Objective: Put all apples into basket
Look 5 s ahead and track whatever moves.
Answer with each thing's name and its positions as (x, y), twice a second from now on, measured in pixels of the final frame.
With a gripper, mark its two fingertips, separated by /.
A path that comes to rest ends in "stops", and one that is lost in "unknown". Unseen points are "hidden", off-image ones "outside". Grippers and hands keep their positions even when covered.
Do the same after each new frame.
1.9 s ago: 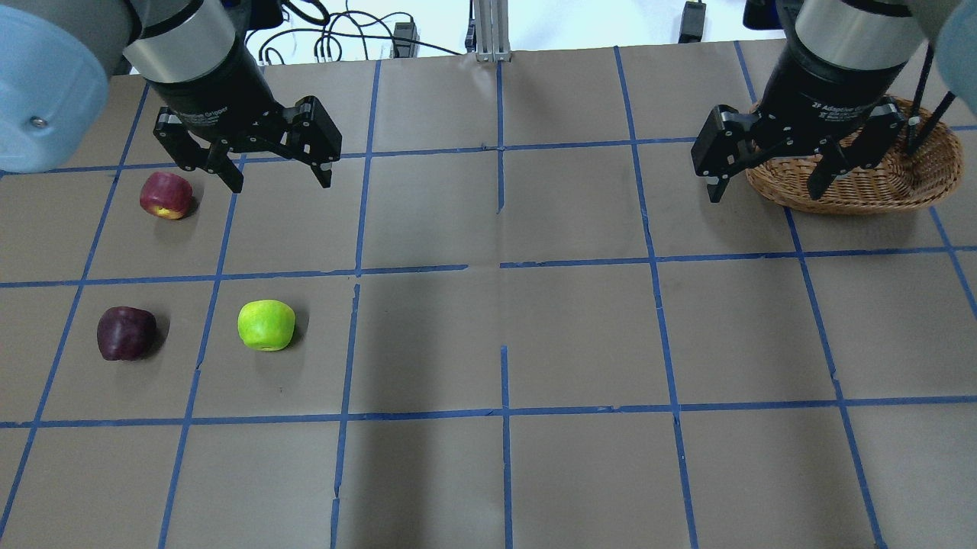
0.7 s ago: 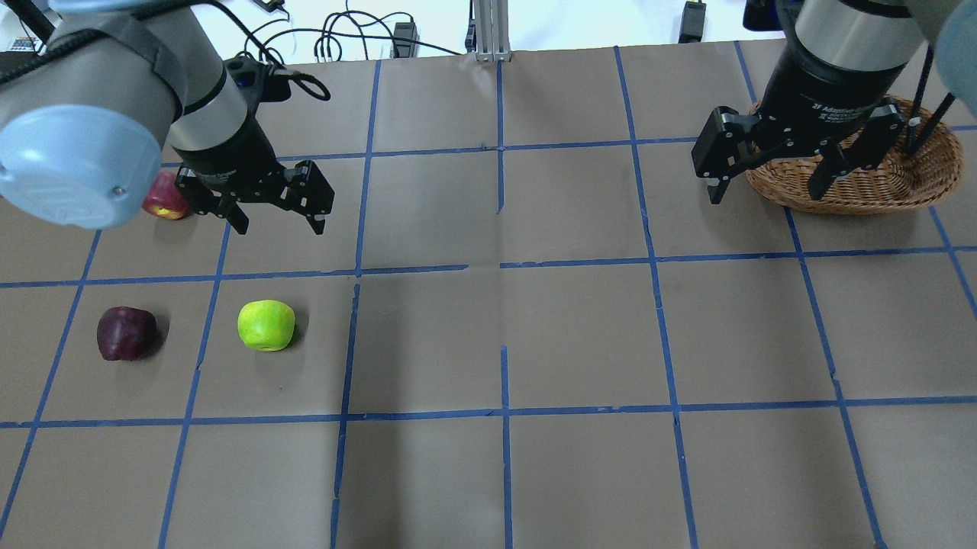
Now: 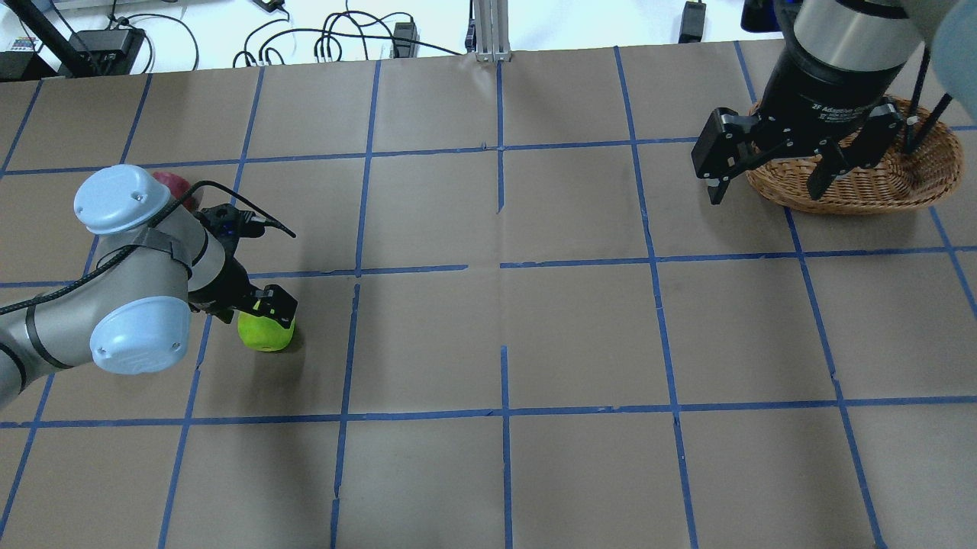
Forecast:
green apple: (266, 325) (267, 326) (299, 285) (404, 263) (453, 263) (484, 265) (490, 265) (490, 265) (490, 265) (496, 265) (569, 210)
robot's left gripper: (236, 318)/(289, 322) (250, 331)/(296, 335) (264, 299)/(311, 293) (384, 270)/(430, 256) (471, 283)/(512, 260) (464, 257)/(511, 228) (364, 220)/(418, 198) (228, 250)/(283, 242) (123, 271)/(171, 277) (86, 306)/(128, 317) (112, 330)/(154, 341)
robot's right gripper: (715, 197)/(806, 193) (715, 197)/(805, 193) (713, 208)/(802, 203) (712, 207)/(800, 203) (730, 203)/(818, 200) (737, 205)/(822, 203) (634, 197)/(705, 190) (506, 241)/(565, 224) (471, 267)/(523, 247) (473, 275)/(520, 256) (484, 250)/(527, 234)

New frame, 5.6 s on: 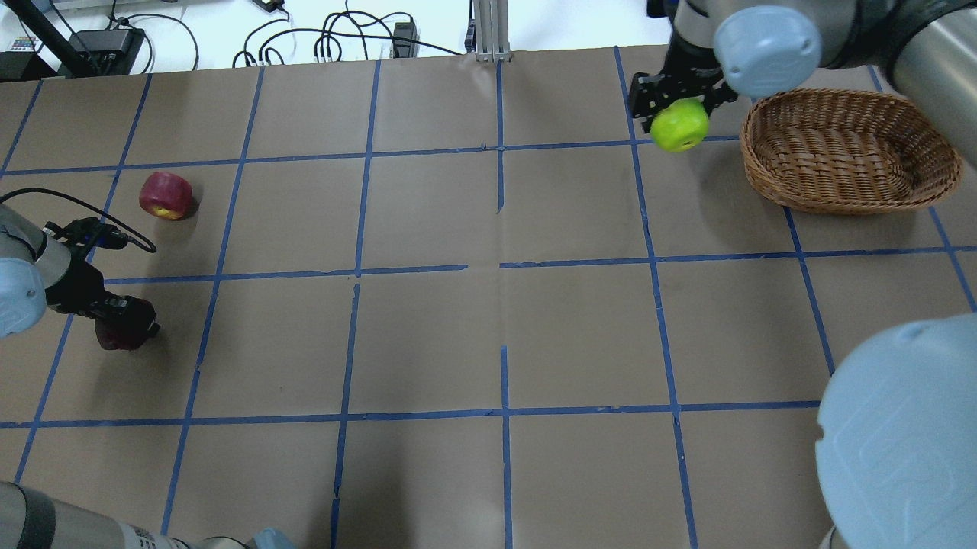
green apple: (679, 125) (846, 116) (871, 129) (897, 143) (902, 147) (902, 148) hidden (902, 148) stops
dark purple apple: (124, 325) (203, 266) (335, 262) (467, 258) (497, 262) (501, 264) (501, 264) (501, 264) (501, 265) (506, 252) (547, 200)
robot's left gripper: (124, 324)/(159, 331) (199, 260)/(240, 257) (342, 239)/(386, 225) (463, 266)/(501, 243) (478, 274)/(522, 246) (404, 218)/(455, 190) (238, 174)/(291, 165) (147, 147)/(195, 156) (137, 169)/(180, 181) (142, 193)/(183, 203) (147, 198)/(180, 206)
robot's right gripper: (652, 128)/(704, 120) (826, 123)/(881, 115) (874, 144)/(927, 139) (875, 146)/(935, 138) (844, 120)/(906, 108) (698, 132)/(756, 120) (532, 202)/(586, 188) (479, 251)/(531, 234) (474, 269)/(524, 253) (478, 270)/(519, 257) (508, 200)/(554, 194)

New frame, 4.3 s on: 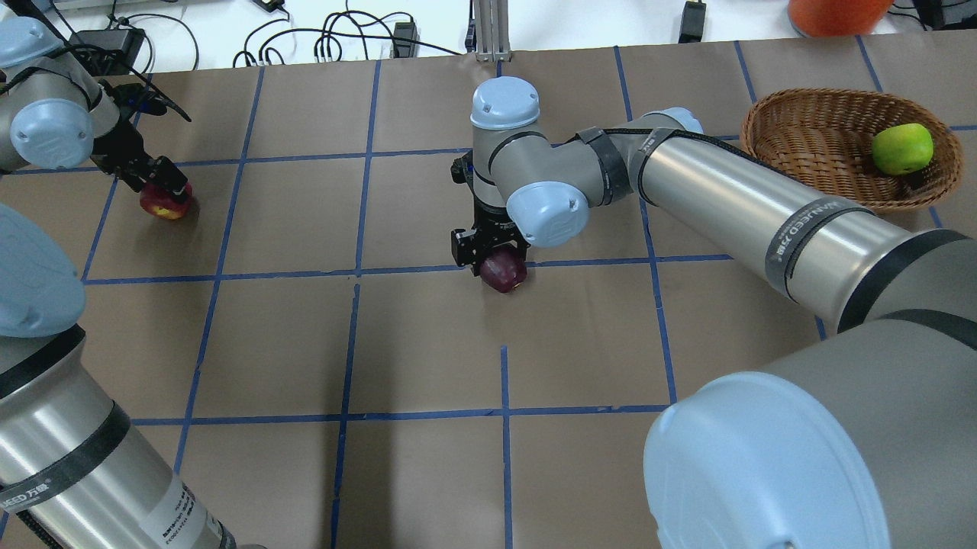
dark purple apple: (502, 267) (512, 227) (645, 139) (794, 106) (826, 118) (835, 132) (844, 147) (844, 148) hidden hidden hidden
red apple with yellow patch: (166, 195) (158, 195) (172, 195) (262, 205) (345, 223) (420, 242) (495, 262) stops
robot's left gripper: (142, 188)/(183, 198) (143, 196)/(182, 206) (153, 200)/(188, 206) (244, 214)/(287, 208) (386, 236)/(431, 222) (463, 273)/(504, 255) (451, 262)/(502, 240) (360, 240)/(425, 227) (272, 227)/(349, 218) (224, 194)/(305, 185) (228, 165)/(308, 149)
robot's right gripper: (475, 272)/(520, 258) (481, 240)/(524, 231) (616, 132)/(664, 132) (772, 102)/(825, 101) (825, 130)/(876, 129) (833, 130)/(893, 129) (789, 114)/(851, 115) (642, 135)/(704, 134) (508, 207)/(567, 195) (478, 245)/(533, 233) (473, 268)/(525, 256)

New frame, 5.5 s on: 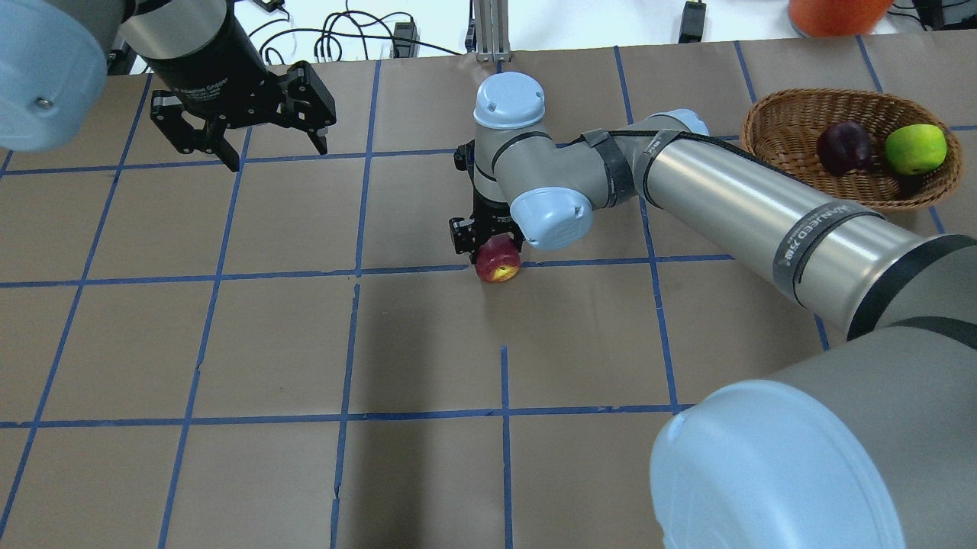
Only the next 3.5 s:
dark purple apple: (844, 148) (844, 148) (844, 148) (846, 147) (853, 145) (861, 142) stops
red apple with yellow patch: (498, 258) (566, 214) (702, 148) (796, 136) (813, 146) (817, 154) stops
robot's right gripper: (476, 259)/(516, 250) (525, 211)/(567, 205) (677, 128)/(724, 128) (781, 132)/(828, 131) (784, 132)/(840, 130) (778, 119)/(844, 118) (724, 132)/(801, 131) (678, 171)/(760, 175)

